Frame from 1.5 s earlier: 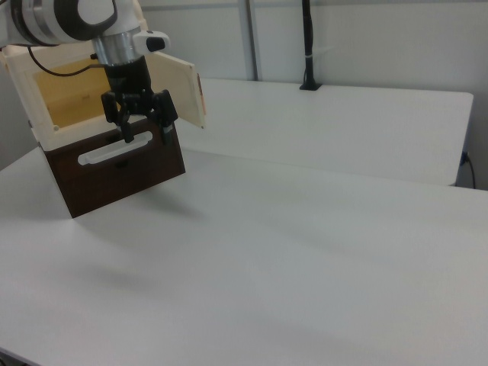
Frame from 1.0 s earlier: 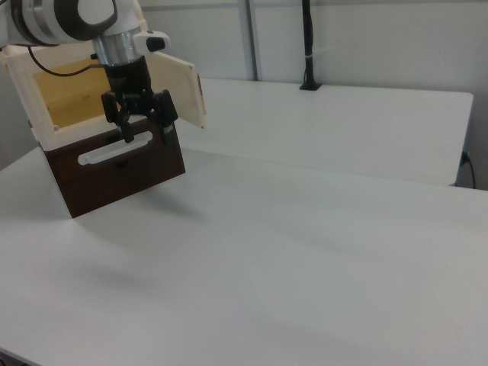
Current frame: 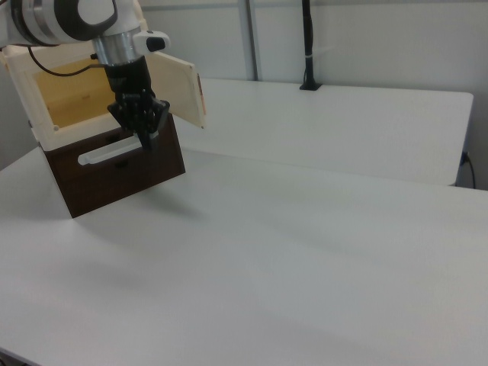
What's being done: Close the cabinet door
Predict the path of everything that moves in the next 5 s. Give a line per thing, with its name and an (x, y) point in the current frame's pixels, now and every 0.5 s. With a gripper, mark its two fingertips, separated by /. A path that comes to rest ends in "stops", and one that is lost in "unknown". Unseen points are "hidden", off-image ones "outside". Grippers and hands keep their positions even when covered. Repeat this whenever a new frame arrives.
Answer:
cream cabinet door with orange handle: (172, 85) (172, 85) (172, 85) (172, 85) (170, 86) (150, 89) (117, 92) (101, 92) (97, 90) (94, 88) (94, 88)
gripper: (155, 149)/(148, 148) (156, 140)/(156, 140) (169, 87)/(168, 87) (189, 49)/(189, 49) (195, 55)/(194, 55) (152, 82)/(152, 82) (137, 77)/(137, 77) (87, 80)/(87, 80) (62, 81)/(62, 81) (61, 81)/(61, 81) (118, 125)/(118, 125)

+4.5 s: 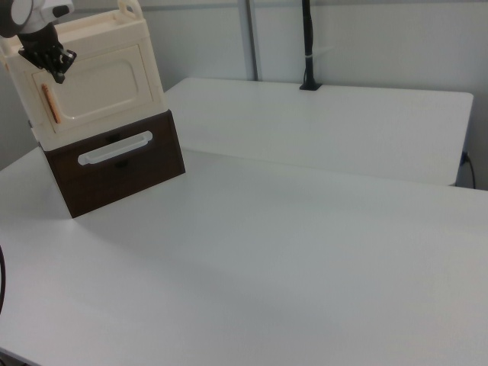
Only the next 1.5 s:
gripper: (62, 81)/(61, 81) (119, 126)/(119, 126) (153, 145)/(146, 145) (166, 146)/(136, 142)

